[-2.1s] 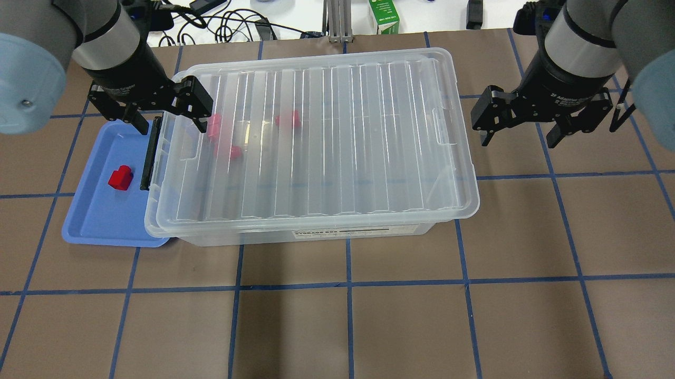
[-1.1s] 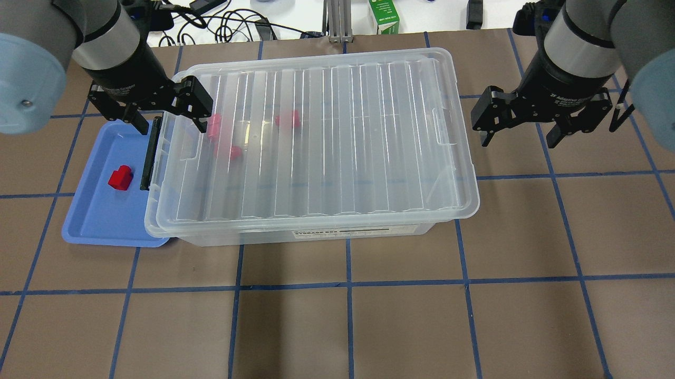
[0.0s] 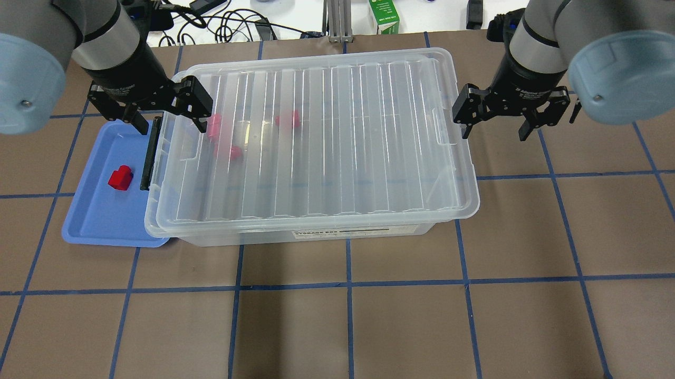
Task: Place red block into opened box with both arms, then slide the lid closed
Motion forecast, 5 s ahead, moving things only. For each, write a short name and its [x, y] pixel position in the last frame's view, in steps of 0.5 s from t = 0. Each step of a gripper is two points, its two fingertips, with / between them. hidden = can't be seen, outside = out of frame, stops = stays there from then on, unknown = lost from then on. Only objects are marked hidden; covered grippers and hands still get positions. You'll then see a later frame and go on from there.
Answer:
clear plastic lid: [319, 139] [319, 139] [319, 139] [319, 139] [320, 139] [328, 138] [336, 137] [351, 137] [373, 136] [391, 135] [398, 135]
robot's right gripper: [462, 131]/[513, 133] [448, 124]/[494, 128] [449, 128]/[494, 131] [452, 131]/[496, 133] [454, 130]/[498, 132] [467, 127]/[511, 130] [473, 126]/[518, 129] [487, 125]/[532, 128] [507, 124]/[552, 126] [525, 124]/[571, 125] [530, 124]/[576, 124]

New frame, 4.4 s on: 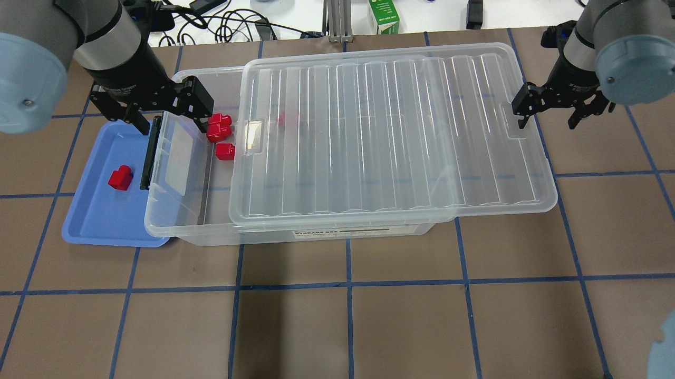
clear plastic lid: [390, 135] [396, 135] [403, 135] [408, 135] [413, 135] stops
robot's left gripper: [150, 131]/[203, 128] [150, 130]/[203, 128] [150, 131]/[204, 128] [151, 130]/[204, 128] [151, 130]/[204, 128] [150, 130]/[204, 128] [150, 130]/[203, 128] [140, 129]/[193, 128] [92, 134]/[138, 136] [76, 147]/[111, 154] [82, 157]/[112, 167]
robot's right gripper: [522, 124]/[568, 125] [529, 124]/[575, 124] [534, 124]/[580, 123] [542, 124]/[589, 122] [546, 125]/[593, 122] [552, 120]/[600, 118] [568, 97]/[621, 95] [588, 88]/[650, 86] stops

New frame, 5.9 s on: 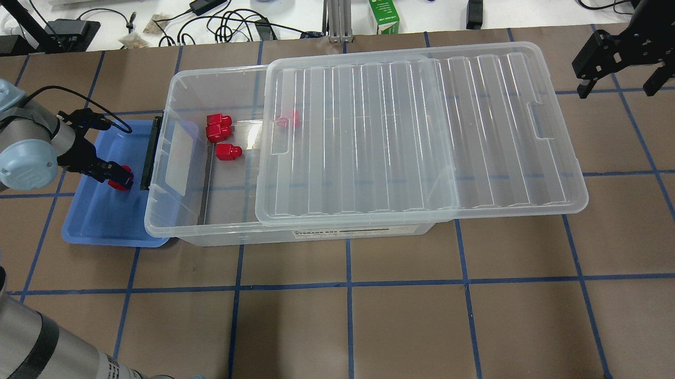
red block: [120, 178] [113, 168] [105, 159] [114, 121] [157, 123] [192, 149] [213, 171] [222, 184] [230, 196] [233, 202] [233, 202]
robot's left gripper: [104, 180]/[130, 186] [112, 181]/[123, 184] [91, 158]/[103, 161] [104, 127]/[118, 130] [166, 133]/[181, 134] [195, 161]/[210, 161] [211, 183]/[225, 183] [220, 194]/[233, 193] [223, 202]/[236, 202] [222, 204]/[237, 204] [204, 186]/[241, 185]
robot's right gripper: [583, 94]/[644, 91] [583, 95]/[644, 92] [582, 95]/[643, 93] [580, 96]/[641, 94] [582, 98]/[643, 95] [578, 105]/[637, 103] [577, 107]/[636, 105] [577, 107]/[636, 106] [579, 108]/[638, 106] [574, 109]/[631, 107] [566, 105]/[619, 102]

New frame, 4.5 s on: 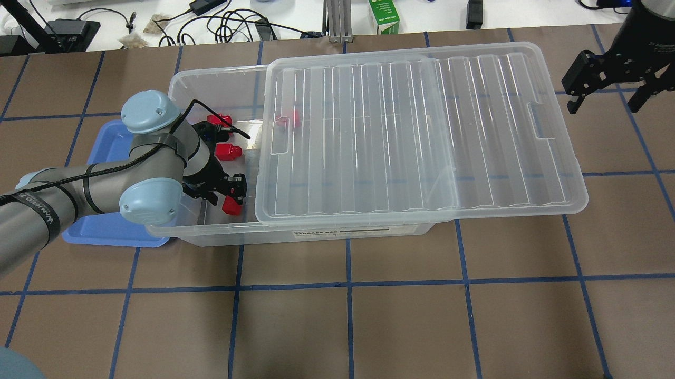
clear plastic lid: [418, 134] [418, 134] [418, 134] [418, 134] [418, 134] [416, 134] [409, 134] [386, 135] [370, 136] [345, 137] [331, 138]
robot's left gripper: [221, 203]/[238, 203] [203, 185]/[240, 184] [178, 161]/[221, 160] [153, 148]/[202, 147] [148, 147]/[199, 146] [143, 138]/[193, 138] stops
robot's right gripper: [573, 109]/[630, 107] [566, 105]/[619, 102] [571, 109]/[621, 105] [572, 116]/[620, 113] [572, 124]/[619, 122] [566, 129]/[613, 127] [557, 128]/[603, 126] [536, 127]/[580, 124] [521, 127]/[564, 123] [497, 129]/[540, 124] [480, 131]/[523, 126]

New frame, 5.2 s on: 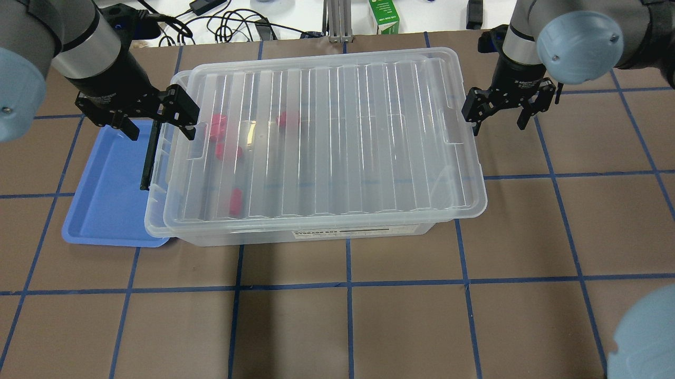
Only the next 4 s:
robot's right gripper: [475, 132]/[518, 127] [472, 133]/[515, 127] [471, 129]/[514, 123] [485, 104]/[535, 98] [467, 114]/[524, 108] [478, 112]/[537, 108] [480, 108]/[539, 109] [492, 111]/[554, 113] [496, 111]/[560, 113]

